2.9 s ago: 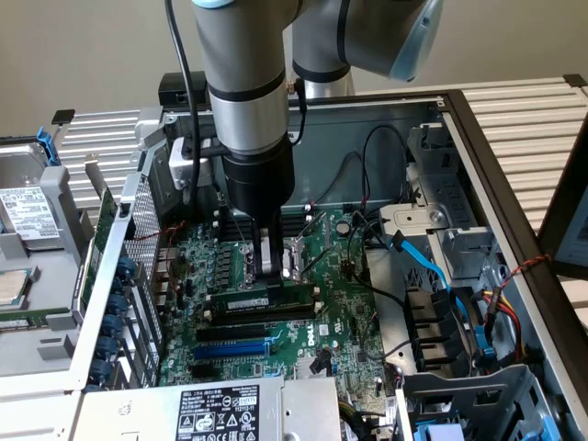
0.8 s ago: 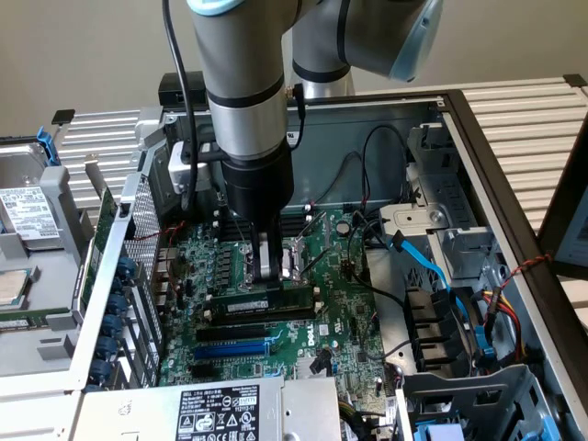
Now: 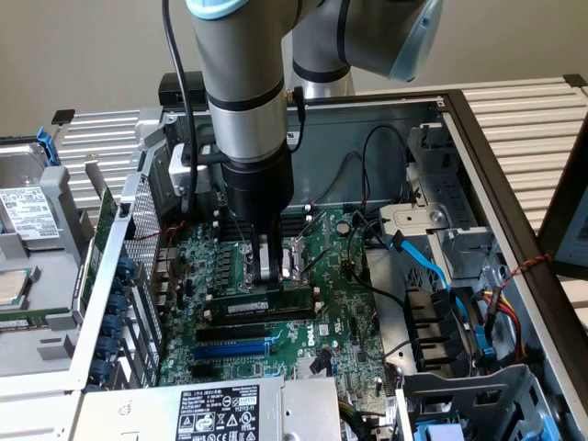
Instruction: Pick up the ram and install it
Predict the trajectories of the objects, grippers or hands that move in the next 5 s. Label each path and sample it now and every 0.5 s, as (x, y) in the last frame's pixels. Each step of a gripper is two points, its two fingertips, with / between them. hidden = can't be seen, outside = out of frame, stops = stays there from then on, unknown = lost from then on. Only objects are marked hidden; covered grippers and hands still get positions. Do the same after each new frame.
black robot gripper: (275, 308)/(274, 303) (275, 310)/(274, 301) (274, 310)/(273, 299) (273, 308)/(272, 297) (271, 306)/(271, 295) (270, 304)/(270, 292) (269, 302)/(269, 292) (269, 301)/(269, 293) (268, 298)/(268, 292) (267, 296)/(267, 291) (265, 293)/(266, 289)

